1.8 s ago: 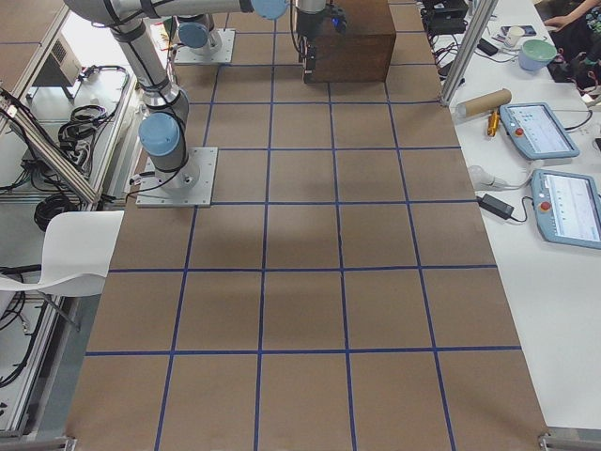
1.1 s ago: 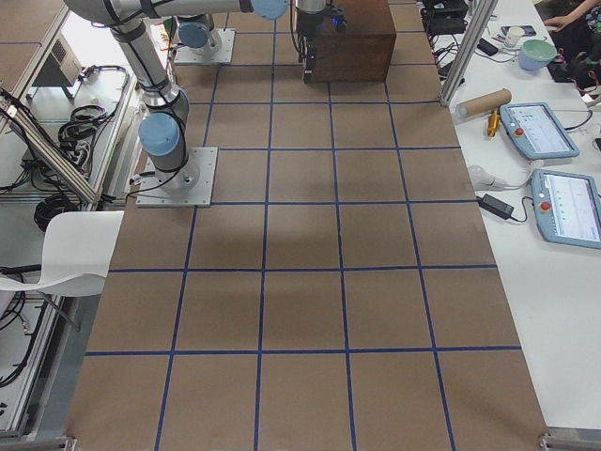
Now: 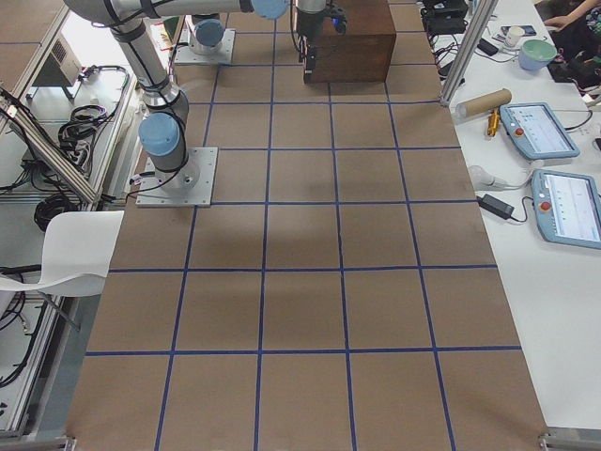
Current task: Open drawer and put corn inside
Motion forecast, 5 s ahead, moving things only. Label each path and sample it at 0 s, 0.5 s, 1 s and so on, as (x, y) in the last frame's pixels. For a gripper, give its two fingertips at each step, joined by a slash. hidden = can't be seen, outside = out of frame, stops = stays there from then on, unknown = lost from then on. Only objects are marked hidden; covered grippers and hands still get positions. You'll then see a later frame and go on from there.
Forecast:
robot's left gripper: outside outside outside outside outside (334, 4)/(337, 6) (335, 9)/(337, 11) (334, 11)/(337, 13) (334, 12)/(336, 13) (332, 10)/(335, 11) (330, 7)/(334, 9)

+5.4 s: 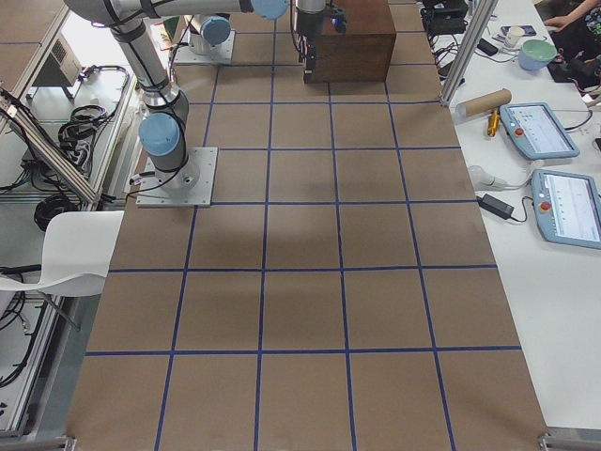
robot's left gripper: (327, 4)/(331, 5) outside/(329, 1) outside outside outside outside outside outside outside/(312, 7) (311, 1)/(312, 9) (310, 4)/(310, 8)

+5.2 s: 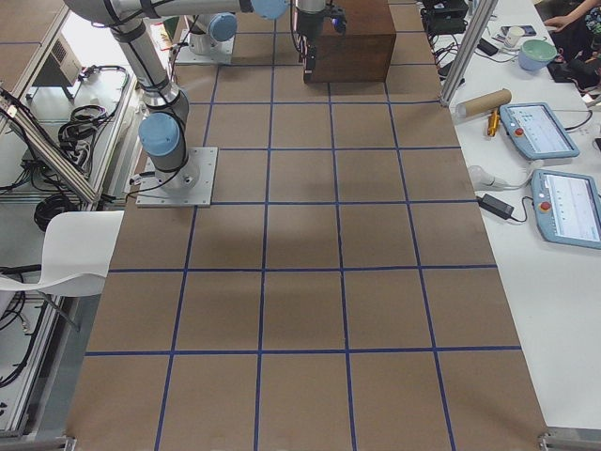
robot's left gripper: (310, 5)/(310, 7) (310, 6)/(310, 6) outside outside outside outside outside outside outside outside outside

